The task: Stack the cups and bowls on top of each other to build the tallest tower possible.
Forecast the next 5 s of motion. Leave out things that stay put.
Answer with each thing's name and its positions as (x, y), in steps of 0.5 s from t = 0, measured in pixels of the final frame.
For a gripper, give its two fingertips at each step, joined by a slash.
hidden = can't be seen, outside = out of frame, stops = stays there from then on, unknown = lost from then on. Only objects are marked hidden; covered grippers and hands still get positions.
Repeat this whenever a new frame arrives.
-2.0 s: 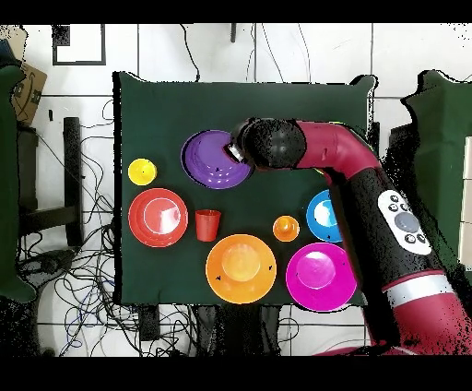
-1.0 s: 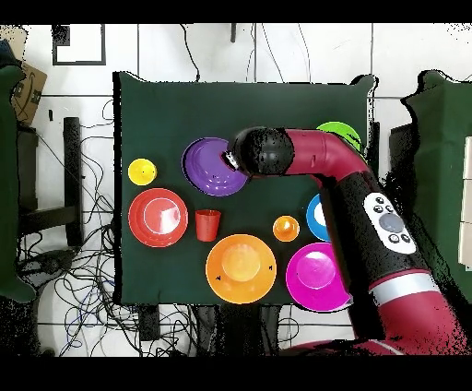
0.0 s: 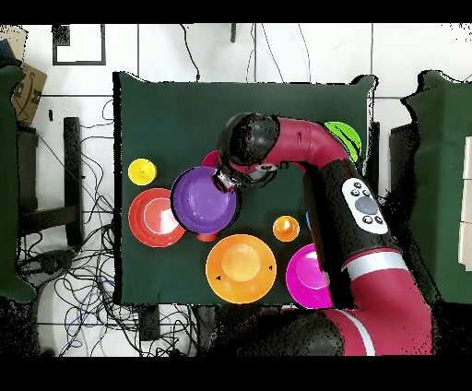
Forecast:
purple bowl: (205, 200) (206, 210) (204, 204) (203, 201) (203, 200) (207, 199) (211, 197) (211, 193) (211, 189) (214, 188) (215, 184)
gripper: (226, 186)/(226, 186) (229, 197)/(229, 197) (227, 194)/(227, 194) (227, 190)/(227, 190) (225, 189)/(225, 189) (231, 188)/(231, 188) (233, 185)/(233, 185) (232, 180)/(232, 180) (233, 177)/(233, 177) (236, 175)/(236, 175) (237, 170)/(237, 170)

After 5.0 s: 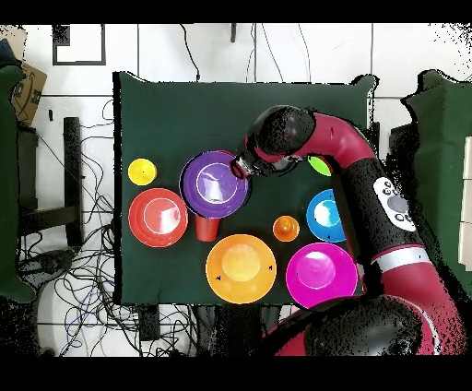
purple bowl: (215, 184) (215, 178) (217, 175) (217, 174) (217, 170) (214, 174) (213, 180) stops
gripper: (237, 170)/(237, 170) (236, 164)/(236, 164) (238, 161)/(238, 161) (238, 159)/(238, 159) (238, 155)/(238, 155) (234, 159)/(234, 159) (233, 165)/(233, 165) stops

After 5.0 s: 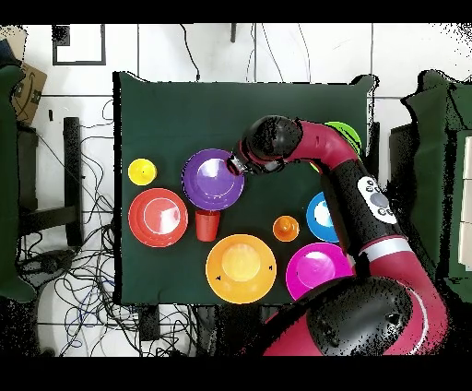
purple bowl: (213, 179) (214, 178) (217, 176) (218, 174) (218, 174) (217, 172) (215, 168) stops
gripper: (233, 165)/(233, 165) (233, 164)/(233, 164) (235, 161)/(235, 161) (236, 158)/(236, 158) (236, 158)/(236, 158) (235, 155)/(235, 155) (232, 151)/(232, 151) stops

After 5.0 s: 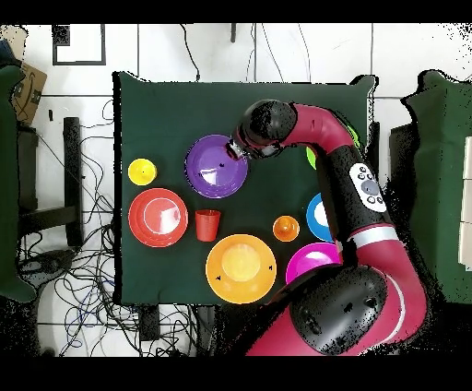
purple bowl: (216, 166) (217, 165) (217, 165) (218, 165) (224, 163) (231, 163) (231, 164) (228, 165) (223, 164) (229, 168) (229, 168)
gripper: (234, 149)/(234, 149) (234, 148)/(234, 148) (235, 148)/(235, 148) (236, 149)/(236, 149) (235, 156)/(244, 148) (238, 158)/(248, 150) (241, 158)/(251, 149) (246, 159)/(255, 150) (243, 164)/(253, 154) (239, 166)/(249, 155) (237, 162)/(247, 151)

